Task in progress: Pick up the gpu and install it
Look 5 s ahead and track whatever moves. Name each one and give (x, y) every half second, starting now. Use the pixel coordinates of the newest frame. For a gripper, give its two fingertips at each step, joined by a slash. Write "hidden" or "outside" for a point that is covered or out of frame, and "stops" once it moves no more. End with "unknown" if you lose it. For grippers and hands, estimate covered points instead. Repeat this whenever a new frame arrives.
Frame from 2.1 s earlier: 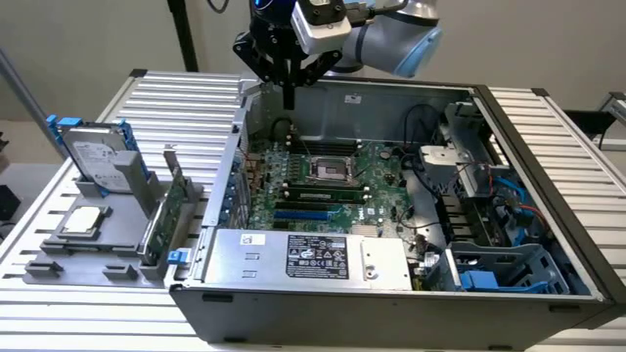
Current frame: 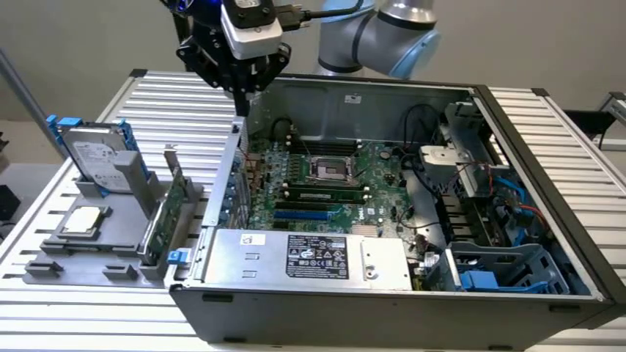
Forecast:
gripper: (246, 113)/(245, 113) (228, 115)/(228, 115) (210, 117)/(209, 117) (192, 119)/(191, 119) (174, 122)/(174, 122) (158, 126)/(157, 126) (142, 129)/(142, 129) (140, 130)/(140, 130) (140, 130)/(140, 130) (140, 130)/(140, 130) (146, 130)/(134, 129)

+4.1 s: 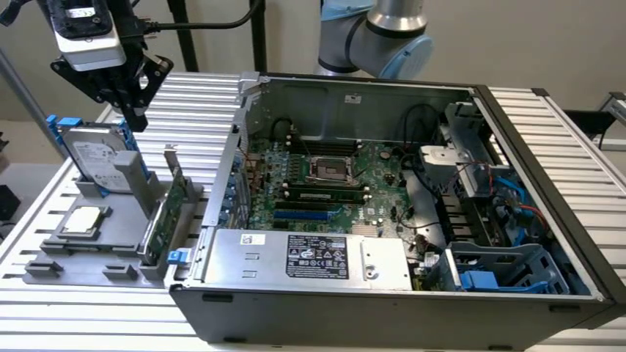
gripper: (140, 130)/(140, 130) (140, 130)/(140, 130) (146, 130)/(134, 129) (146, 131)/(134, 130) (149, 135)/(131, 134) (148, 144)/(130, 143) (150, 151)/(132, 150) (151, 157)/(134, 156) (153, 162)/(136, 161) (154, 166)/(137, 166) (155, 172)/(138, 171)

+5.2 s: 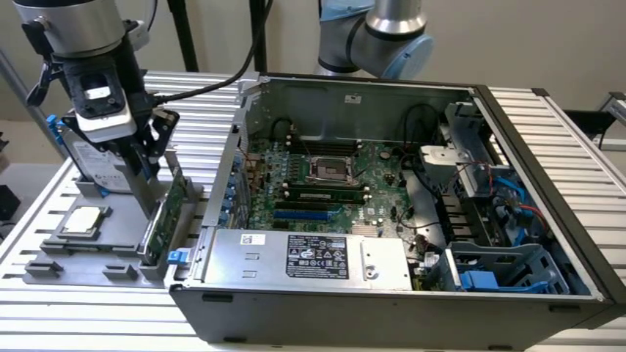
gripper: (155, 174)/(138, 173) (156, 180)/(139, 179) (157, 187)/(139, 186) (160, 194)/(138, 193) (162, 199)/(140, 198) (164, 203)/(143, 202) (166, 207)/(145, 205) (168, 210)/(147, 209) (170, 211)/(149, 210) stops

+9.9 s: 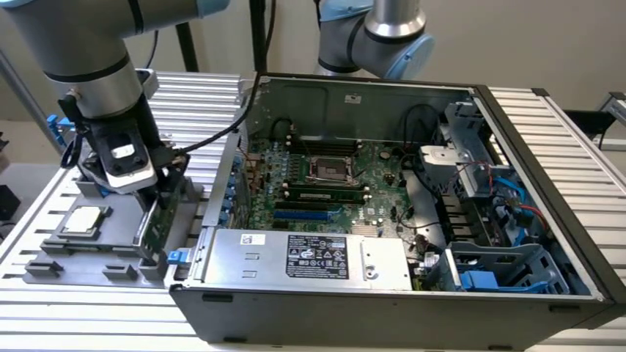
green graphics card: (159, 210) (155, 201) (151, 192) (147, 182) (143, 173) (153, 163) (163, 152) (173, 141) (185, 133) (204, 133) (223, 133)
gripper: (164, 206)/(153, 205) (160, 196)/(149, 196) (156, 186)/(144, 186) (152, 175)/(139, 175) (149, 163)/(136, 163) (154, 150)/(140, 150) (165, 136)/(151, 136) (178, 122)/(164, 121) (194, 112)/(179, 111) (213, 111)/(198, 110) (233, 111)/(218, 110)

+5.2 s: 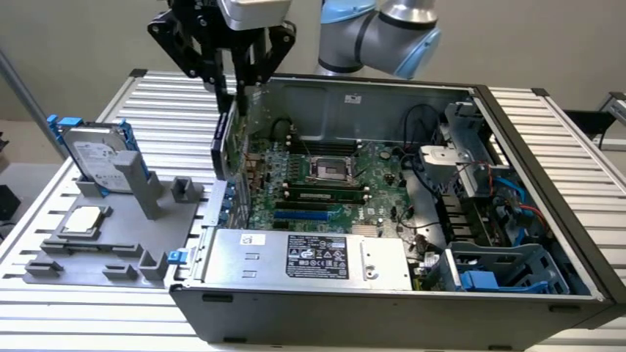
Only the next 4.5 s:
green graphics card: (231, 133) (251, 136) (272, 138) (293, 140) (314, 142) (333, 145) (351, 148) (368, 150) stops
gripper: (241, 111)/(226, 111) (262, 114)/(247, 113) (282, 117)/(268, 116) (302, 120)/(288, 120) (320, 123)/(307, 123) (338, 127)/(325, 126) (356, 130)/(343, 129) (373, 133)/(360, 132) stops

